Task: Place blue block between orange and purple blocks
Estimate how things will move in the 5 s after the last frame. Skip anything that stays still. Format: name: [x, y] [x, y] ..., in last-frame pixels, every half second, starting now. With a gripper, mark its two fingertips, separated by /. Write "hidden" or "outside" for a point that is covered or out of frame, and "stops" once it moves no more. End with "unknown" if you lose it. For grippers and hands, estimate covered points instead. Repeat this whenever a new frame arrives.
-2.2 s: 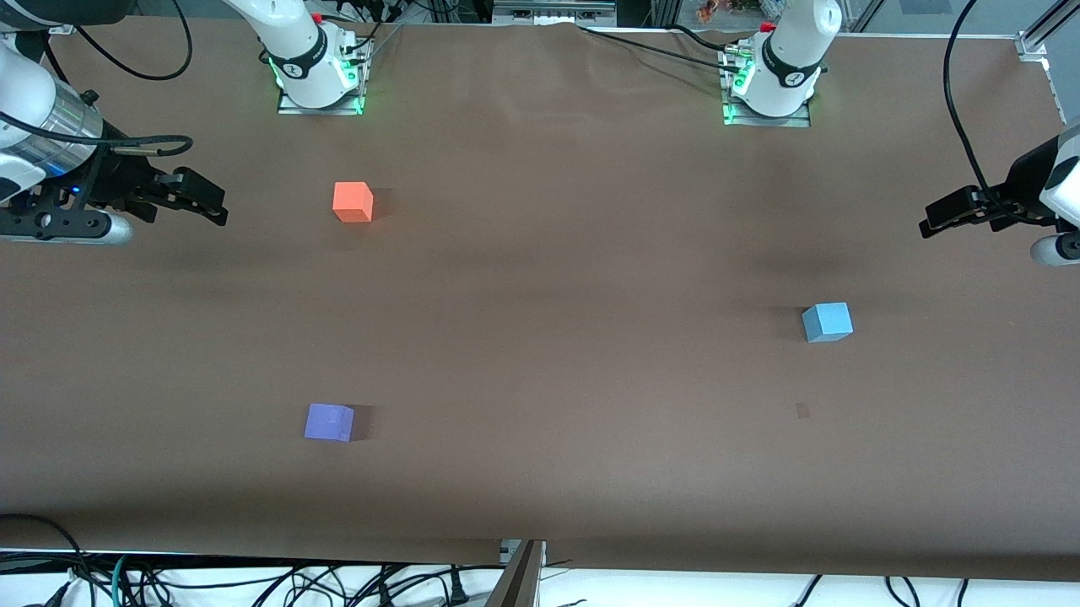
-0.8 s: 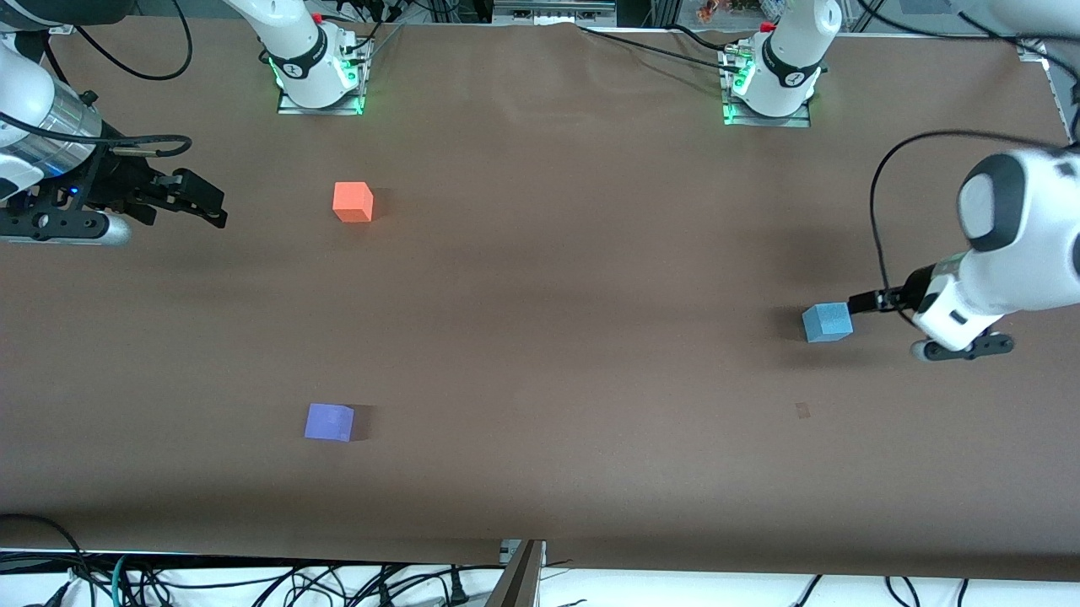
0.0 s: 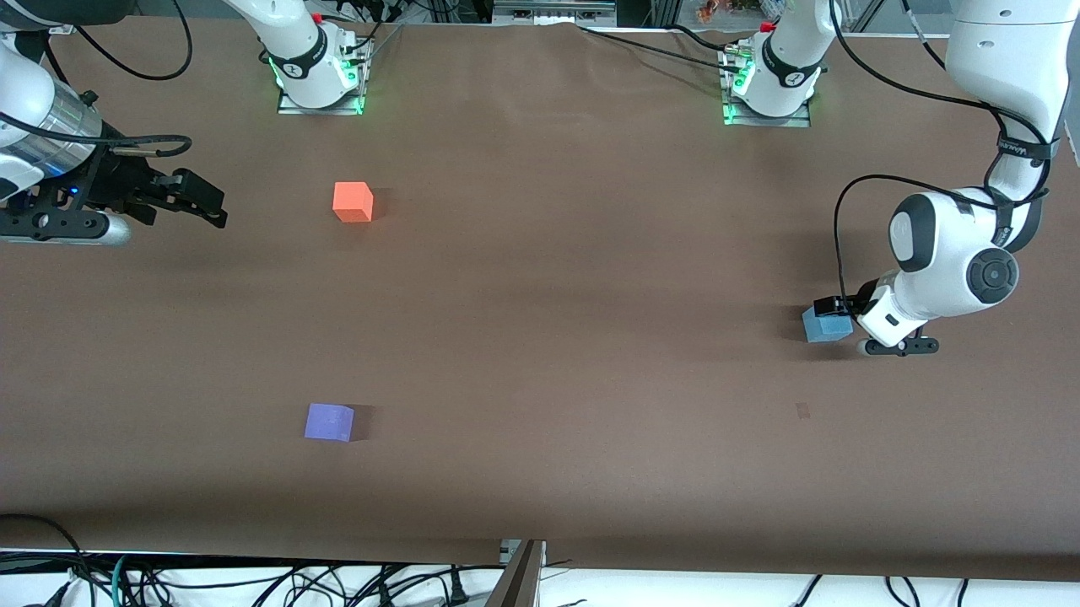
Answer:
light blue block: [827, 322] [827, 322] [826, 329] [747, 333] [620, 332] [555, 319] hidden [552, 310] stops
robot's left gripper: [817, 312]/[860, 311] [805, 307]/[846, 305] [808, 311]/[833, 309] [766, 328]/[790, 326] [608, 312]/[633, 310] [541, 298]/[565, 298] [533, 296]/[566, 295] [565, 334]/[612, 327] [664, 367]/[714, 359] [788, 358]/[842, 350] [903, 297]/[964, 286]

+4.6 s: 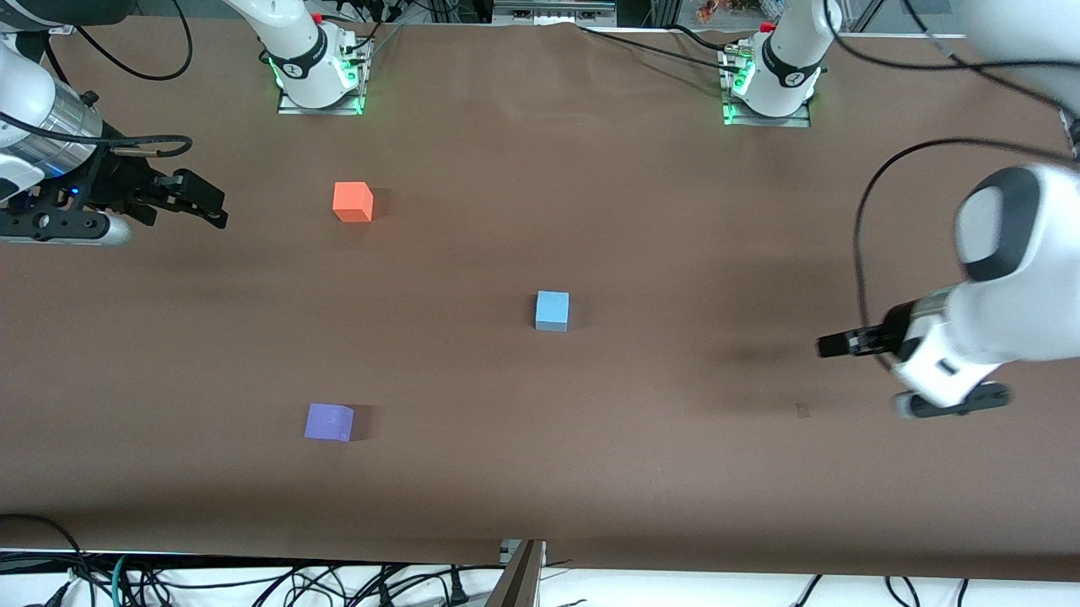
light blue block: [552, 310] [552, 310] [552, 310] [552, 310] [552, 310] [552, 310] [551, 312] [550, 313] [517, 326] [416, 322] [359, 314]
robot's left gripper: [820, 348]/[875, 341] [919, 267]/[982, 256] [882, 219]/[943, 210] [891, 222]/[953, 215] [899, 226]/[960, 218] [899, 229]/[961, 221] stops
robot's right gripper: [157, 220]/[222, 222] [157, 220]/[221, 222] [197, 244]/[259, 244] [304, 282]/[360, 275] [422, 315]/[472, 310] [512, 310]/[557, 316] [532, 300]/[574, 311] [535, 310]/[563, 317] [503, 323]/[531, 326] [396, 319]/[425, 315] [333, 305]/[361, 302]

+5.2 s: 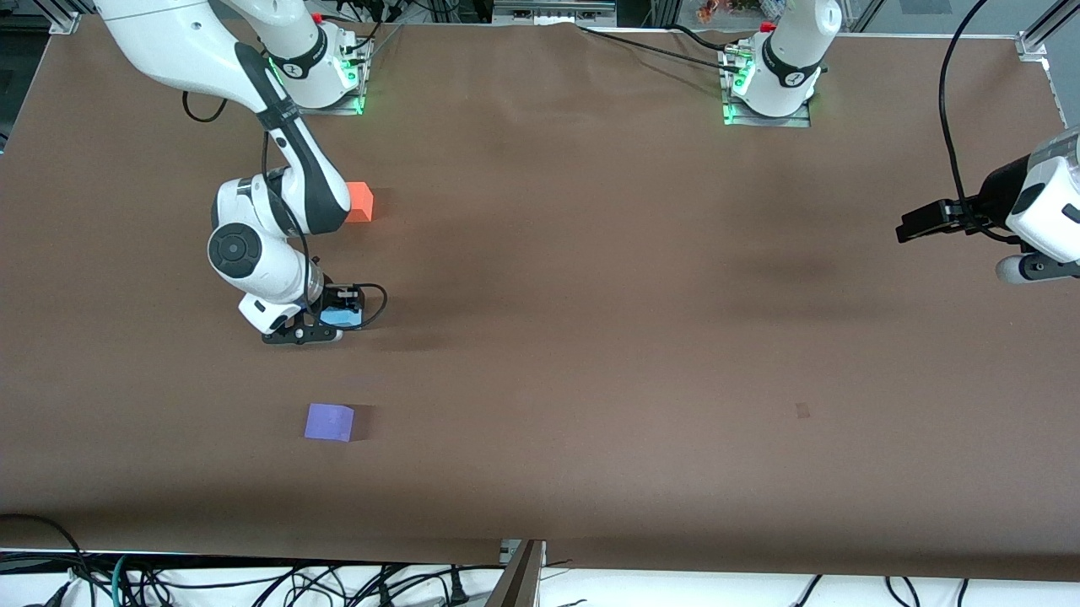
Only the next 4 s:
robot's right gripper: [327, 310]/[354, 308] [333, 311]/[360, 311] [324, 312]/[368, 312] [273, 261]/[330, 259] [179, 164]/[246, 161] [145, 175]/[212, 170] [143, 180]/[211, 175] [138, 193]/[207, 189] [134, 197]/[204, 194]

